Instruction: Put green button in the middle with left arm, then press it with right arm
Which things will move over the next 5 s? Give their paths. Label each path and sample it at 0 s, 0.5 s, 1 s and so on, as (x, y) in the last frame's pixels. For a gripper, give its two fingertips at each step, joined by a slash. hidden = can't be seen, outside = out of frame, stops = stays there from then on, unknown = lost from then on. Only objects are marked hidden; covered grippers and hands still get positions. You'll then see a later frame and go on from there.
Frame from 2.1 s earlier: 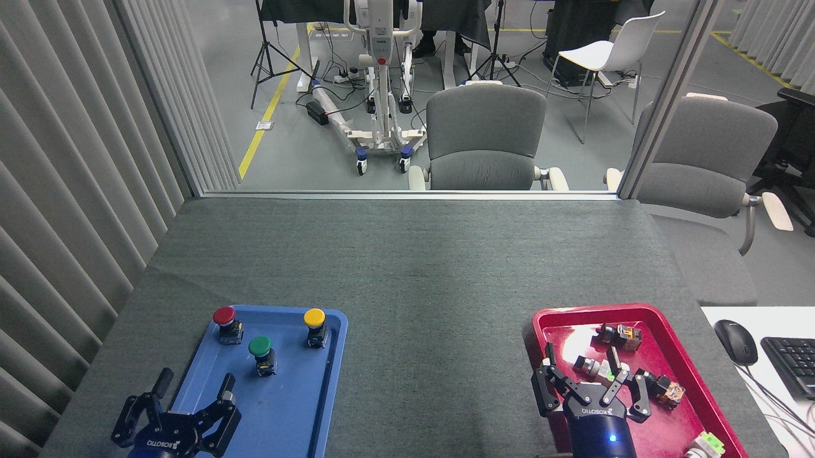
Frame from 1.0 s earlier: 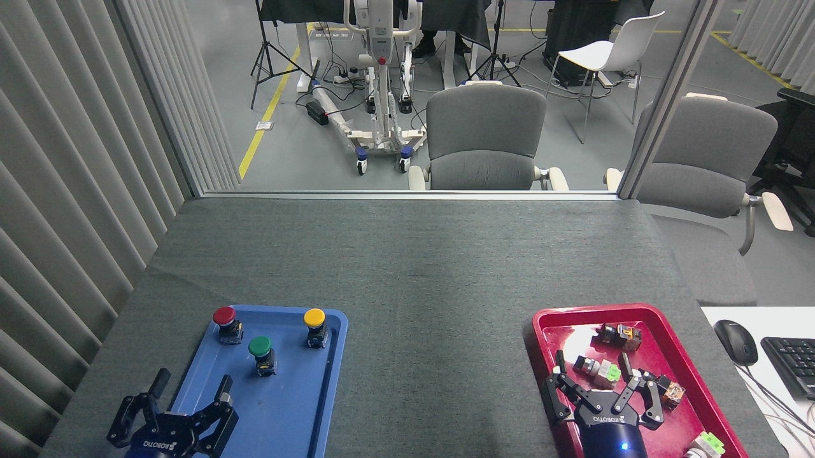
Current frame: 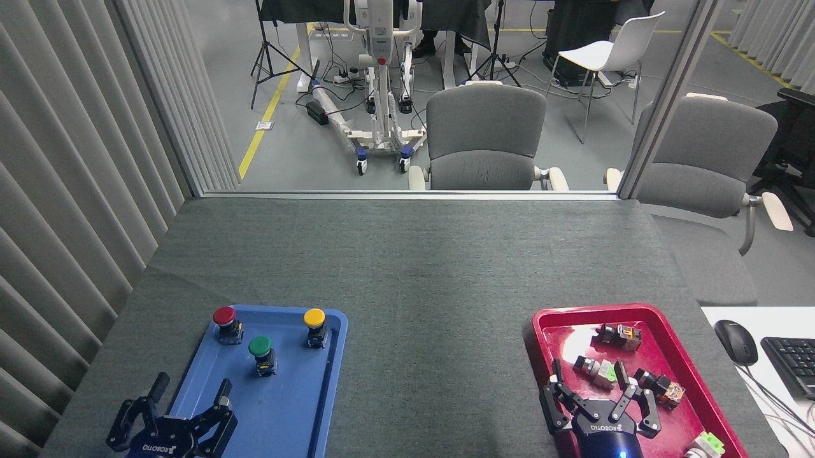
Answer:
green push button: (262, 356) (262, 356) (262, 356) (262, 356) (262, 356) (262, 356) (274, 352) (383, 367) (447, 383) stops
robot's left gripper: (168, 371)/(225, 376) (197, 372)/(253, 381) (248, 375)/(300, 379) (239, 372)/(290, 369) (238, 357)/(285, 352) (254, 351)/(278, 349) (274, 340)/(274, 340) (395, 357)/(395, 357) (453, 376)/(457, 379) (430, 371)/(471, 400) (295, 369)/(348, 383)
robot's right gripper: (615, 362)/(557, 361) (614, 371)/(555, 370) (615, 375)/(556, 375) (616, 375)/(557, 374) (614, 375)/(555, 375) (613, 375)/(554, 376) (612, 377)/(554, 377) (613, 376)/(555, 376) (614, 379)/(556, 379) (606, 378)/(549, 379) (597, 376)/(540, 379)

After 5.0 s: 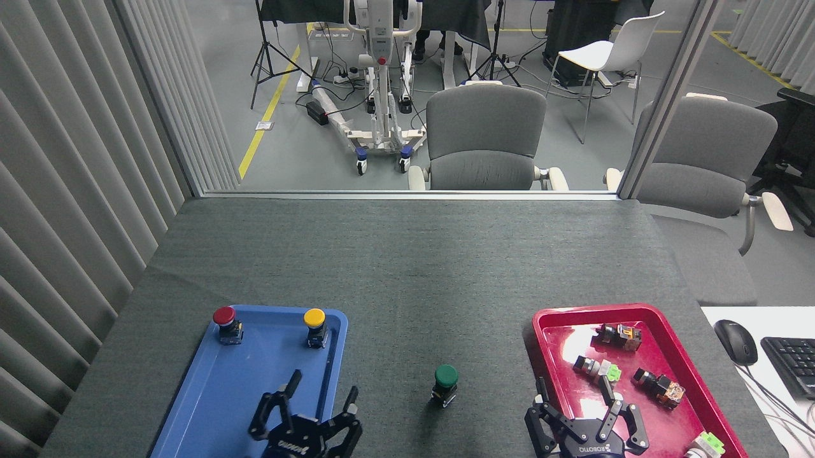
robot's left gripper: (298, 369)/(350, 383) (194, 383)/(251, 387) (153, 384)/(211, 386) (137, 390)/(194, 387) (139, 392)/(194, 388) (138, 389)/(194, 386) (137, 388)/(192, 385) (136, 390)/(192, 386) (139, 391)/(195, 386) (137, 383)/(194, 381) (139, 390)/(195, 389)
robot's right gripper: (597, 376)/(540, 379) (534, 352)/(487, 361) (446, 345)/(441, 347) (428, 362)/(424, 364) (434, 372)/(429, 373) (432, 372)/(427, 374) (427, 359)/(422, 361) (442, 360)/(436, 362) (445, 374)/(438, 376) (498, 335)/(442, 341) (550, 363)/(494, 363)

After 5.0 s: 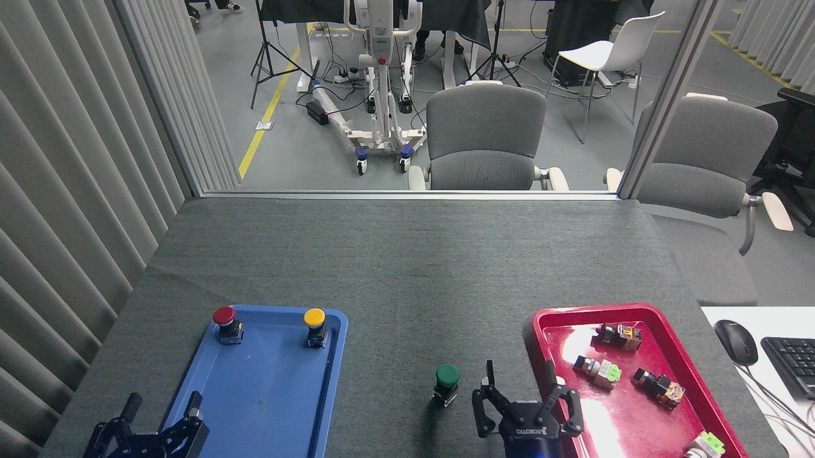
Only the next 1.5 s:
robot's left gripper: (139, 390)/(195, 389) (152, 376)/(204, 380) (167, 373)/(217, 378) (165, 368)/(215, 375)
robot's right gripper: (549, 362)/(493, 363) (603, 390)/(545, 388) (614, 392)/(554, 391) (624, 391)/(564, 388)

